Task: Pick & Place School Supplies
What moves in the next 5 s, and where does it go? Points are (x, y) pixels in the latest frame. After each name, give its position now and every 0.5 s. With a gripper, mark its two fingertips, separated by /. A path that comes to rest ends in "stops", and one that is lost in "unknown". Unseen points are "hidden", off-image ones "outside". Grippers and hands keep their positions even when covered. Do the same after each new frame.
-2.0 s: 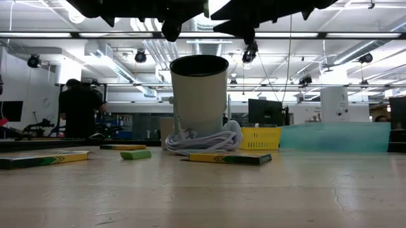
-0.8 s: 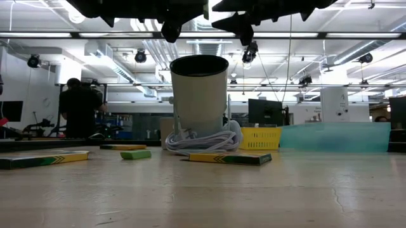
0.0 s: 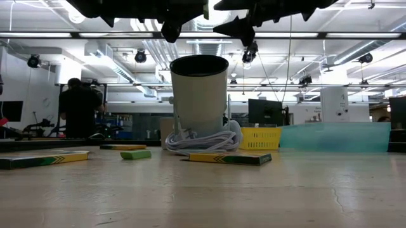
robot's right gripper: (214, 8)/(214, 30) (216, 4)/(216, 30) (216, 0)/(216, 30) outside/(213, 20) outside/(213, 20) outside/(211, 13) outside/(207, 12) outside/(202, 18) outside/(202, 15) outside/(202, 11) (202, 1)/(202, 6)

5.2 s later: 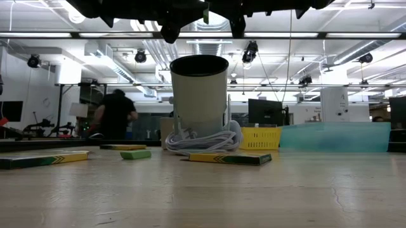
green eraser: (206, 14) (206, 13) (206, 14) (206, 14) (214, 22) (228, 34) (249, 60) (254, 91) (254, 121) (253, 127) hidden
robot's left gripper: (205, 12)/(205, 6) (205, 12)/(205, 6) (205, 17)/(205, 3) (204, 23)/(205, 1) (204, 24)/(205, 1) (203, 24)/(204, 1) stops
robot's right gripper: (202, 0)/(202, 6) (202, 0)/(202, 6) (202, 1)/(202, 7) (202, 1)/(202, 7) (202, 0)/(202, 7) (218, 23)/(220, 28) (246, 54)/(250, 57) (249, 88)/(253, 90) (248, 121)/(253, 123) (248, 126)/(254, 128) (245, 125)/(256, 129)

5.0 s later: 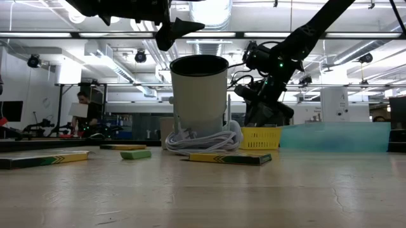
robot's left gripper: (202, 25)/outside (202, 25)/outside (202, 25)/outside (197, 19)/outside (162, 27)/(171, 3) (139, 56)/(155, 40) (130, 85)/(145, 77) (129, 86)/(144, 83) (123, 85)/(139, 80) (129, 111)/(141, 96) (131, 119)/(145, 93)
robot's right gripper: (245, 125)/(256, 129) (245, 125)/(255, 128) (244, 104)/(252, 109) (249, 53)/(255, 60) (252, 47)/(257, 54) (251, 50)/(256, 57) (251, 50)/(256, 57) (253, 54)/(259, 60) stops

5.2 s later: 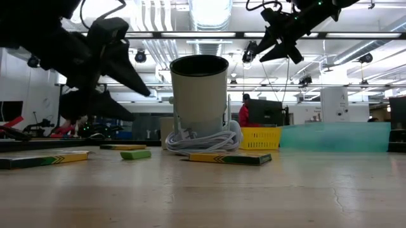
green eraser: (136, 155) (136, 155) (136, 155) (136, 155) (136, 155) (136, 155) (136, 155) (137, 155) (139, 147) (135, 107) (126, 63)
robot's left gripper: (132, 116)/(147, 93) (125, 109)/(141, 97) (127, 138)/(148, 129) (120, 143)/(142, 142) (121, 146)/(144, 144) (123, 154)/(146, 150) (124, 154)/(139, 152) (129, 153)/(135, 152) (132, 145)/(139, 143) (124, 120)/(131, 117) (145, 13)/(147, 3)
robot's right gripper: (254, 55)/(259, 61) (255, 59)/(261, 65) (257, 67)/(263, 72) stops

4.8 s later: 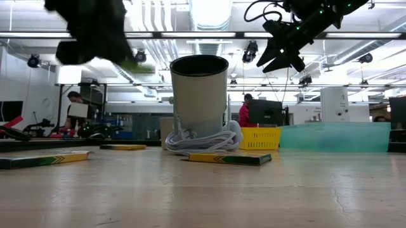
green eraser: (126, 63) hidden hidden hidden hidden hidden hidden (196, 3) (200, 2) (206, 1) (213, 0)
robot's left gripper: (130, 66)/(135, 60) outside outside outside outside outside outside outside (194, 8)/outside (199, 5)/outside (209, 3)/outside
robot's right gripper: (257, 66)/(263, 72) (254, 53)/(254, 59) (248, 32)/(243, 33) (240, 7)/(237, 6) (237, 8)/(234, 10) (238, 7)/(233, 11) outside outside outside stops

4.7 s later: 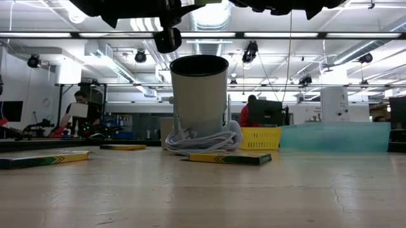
green eraser: (208, 0) (214, 0) (214, 0) (214, 0) (214, 0) (213, 0) (213, 0) (213, 1) (217, 11) (229, 33) (244, 58)
robot's left gripper: (203, 4)/outside (208, 2)/outside (208, 2)/outside (208, 3)/outside (208, 5)/outside (209, 12)/outside (209, 15)/outside (204, 5)/outside (182, 12)/outside outside (157, 8)/outside
robot's right gripper: outside outside outside outside outside outside outside outside outside (238, 12)/(238, 13) (255, 41)/(255, 42)

